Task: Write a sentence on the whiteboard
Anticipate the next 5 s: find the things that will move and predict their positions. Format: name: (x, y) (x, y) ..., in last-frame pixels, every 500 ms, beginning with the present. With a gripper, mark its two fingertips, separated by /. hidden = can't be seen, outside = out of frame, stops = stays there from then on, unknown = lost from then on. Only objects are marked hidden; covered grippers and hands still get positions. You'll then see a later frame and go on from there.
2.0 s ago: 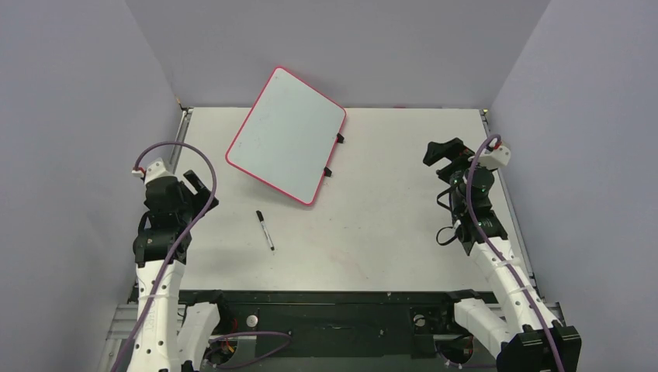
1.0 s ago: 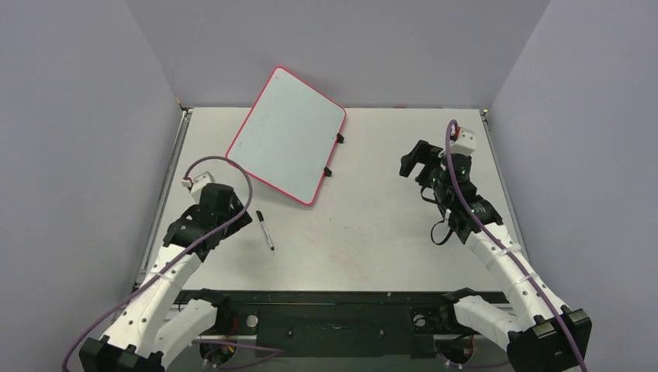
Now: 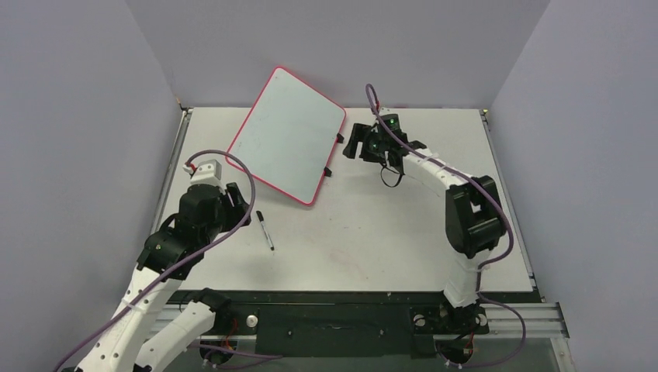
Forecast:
robot's right gripper: (345, 153)/(365, 155) (339, 126)/(350, 138) (338, 118)/(345, 127) (336, 127)/(343, 135) (338, 138)/(342, 142) (343, 154)/(347, 158) (356, 174)/(357, 175) (358, 171)/(369, 175) (347, 160)/(362, 159) (344, 171)/(357, 167) (342, 171)/(351, 168)

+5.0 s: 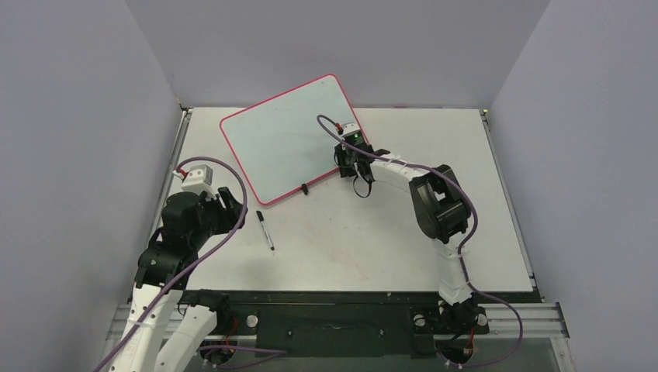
red-framed whiteboard: (296, 138) (296, 138) (303, 141) (321, 148) (341, 160) (357, 169) (362, 173) stops
robot's left gripper: (227, 209)/(245, 207) (228, 209)/(246, 207) (228, 209)/(246, 207) (228, 209)/(246, 206) (230, 209)/(248, 206) (233, 212)/(250, 208) (237, 228)/(254, 221) (238, 229)/(252, 223) (248, 226)/(260, 222) (260, 220)/(264, 219) (263, 214)/(266, 213)
robot's right gripper: (342, 171)/(351, 168) (342, 172)/(345, 171) (345, 177)/(349, 176) (360, 193)/(364, 193) (374, 210)/(378, 209) (382, 224)/(386, 225) (386, 228)/(398, 230) (373, 234)/(395, 235) (375, 221)/(398, 223) (377, 220)/(400, 222) (358, 219)/(378, 218)

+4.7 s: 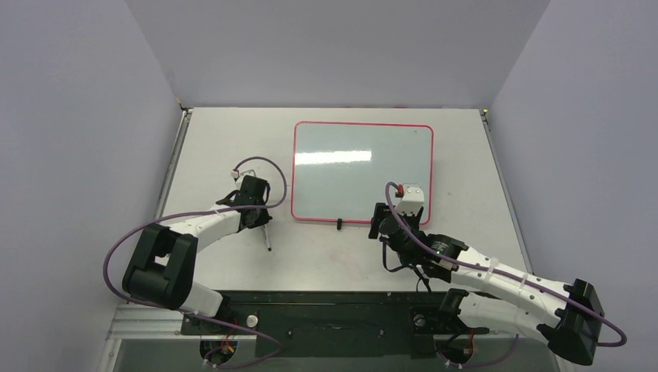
white marker pen: (266, 231) (277, 222) (287, 213) (287, 206) (288, 200) (293, 201) (304, 206) (312, 219) (314, 230) (314, 228) (315, 217)
black marker cap: hidden hidden (281, 192) (278, 184) (277, 178) (280, 182) (288, 190) (295, 206) (295, 219) hidden hidden
robot's left gripper: (261, 220)/(264, 219) (267, 202)/(270, 201) (281, 197)/(283, 196) (281, 188)/(281, 187) (279, 183)/(279, 183) (277, 186)/(277, 185) (270, 191)/(284, 193) (295, 207)/(307, 215) (303, 217)/(307, 224) (306, 220)/(307, 222) (306, 203)/(307, 206)
robot's right gripper: (373, 220)/(395, 221) (336, 221)/(353, 217) (304, 224)/(315, 216) (295, 222)/(302, 214) (292, 219)/(296, 213) (283, 208)/(285, 207) (308, 212)/(310, 210) (319, 235)/(319, 232) (319, 237)/(319, 234) (319, 240)/(320, 237) (321, 216)/(331, 196)

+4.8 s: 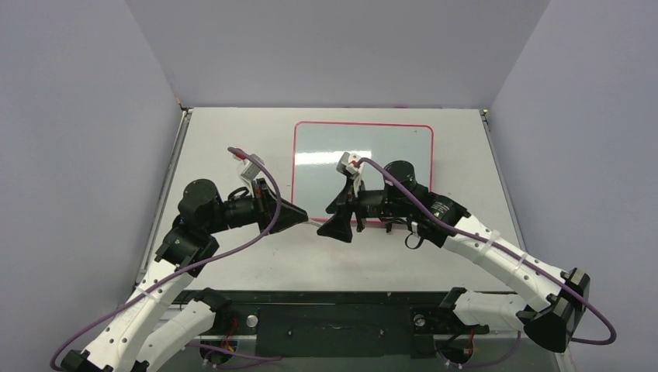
white marker pen: (315, 223) (317, 205) (320, 185) (319, 180) (318, 176) (317, 178) (317, 179) (317, 181) (321, 196) (330, 259) (330, 259)
robot's left gripper: (306, 212)/(307, 214) (304, 190)/(305, 193) (302, 175)/(302, 178) (305, 169)/(304, 171) (303, 168)/(303, 170) (301, 169)/(301, 172) (301, 169)/(301, 172) (298, 171)/(298, 173) (284, 157)/(285, 159) (281, 160)/(282, 161) (248, 212)/(251, 209)
robot's right gripper: (318, 230)/(325, 210) (329, 196)/(338, 176) (330, 189)/(331, 171) (315, 184)/(317, 173) (313, 180)/(315, 173) (312, 179)/(313, 175) (312, 179)/(313, 176) (314, 184)/(315, 181) (322, 186)/(325, 176) (319, 181)/(325, 172) (335, 186)/(350, 180)

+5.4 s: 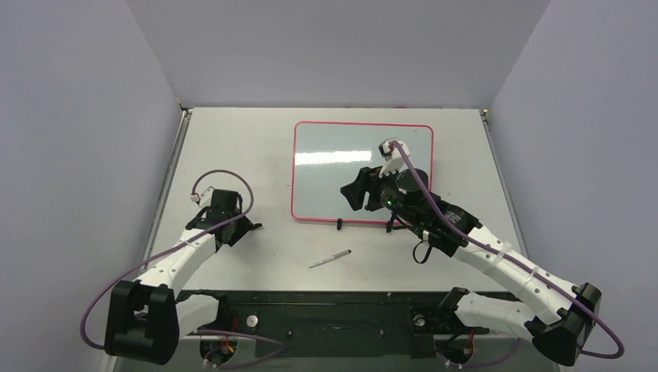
white marker pen: (330, 259) (330, 259) (330, 259) (330, 259) (329, 256) (337, 247) (345, 237) (345, 233) (344, 228) (346, 223) (348, 219)
black marker cap: (256, 226) hidden (255, 211) (255, 211) (255, 211) (255, 211) (255, 211) hidden hidden hidden hidden
robot's left gripper: (239, 234)/(248, 226) (261, 216)/(275, 213) (316, 230)/(327, 238) (326, 250)/(335, 260) (328, 253)/(331, 257) (334, 255)/(335, 257) (342, 237)/(344, 239) (344, 232)/(345, 234) (344, 227)/(345, 230) (346, 221)/(348, 224) (340, 212)/(349, 225)
robot's right gripper: (342, 188)/(359, 183) (356, 185)/(380, 181) (377, 182)/(402, 181) (381, 182)/(406, 182) (381, 183)/(406, 183) (383, 183)/(407, 183) (374, 195)/(391, 195) (356, 210)/(368, 212) (350, 212)/(358, 214) (349, 215)/(351, 216) (356, 207)/(358, 208)

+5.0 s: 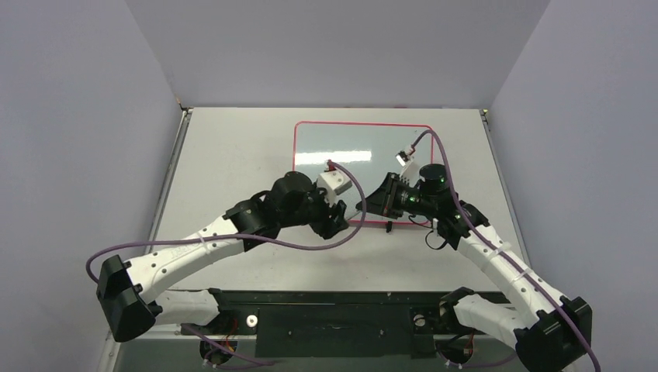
white marker pen: (349, 219) (349, 192) (350, 182) (349, 180) (347, 182) (342, 194) (335, 205) (333, 210) (333, 211) (333, 210) (333, 205)
robot's left gripper: (338, 211)/(348, 223) (330, 183)/(334, 193) (334, 188)/(334, 195) (336, 186)/(337, 190) (338, 187)/(338, 189) (335, 198)/(335, 200) (329, 208)/(329, 211) (328, 211)/(328, 214) (328, 212)/(328, 214) (327, 213)/(327, 215) (320, 203)/(321, 212)
robot's right gripper: (357, 206)/(359, 206) (361, 181)/(361, 180) (361, 173)/(361, 172) (358, 173)/(358, 172) (357, 172)/(357, 171) (351, 184)/(354, 175) (342, 200)/(343, 193) (339, 206)/(339, 201) (336, 210)/(337, 206) (335, 211)/(335, 209) (336, 203)/(336, 201)

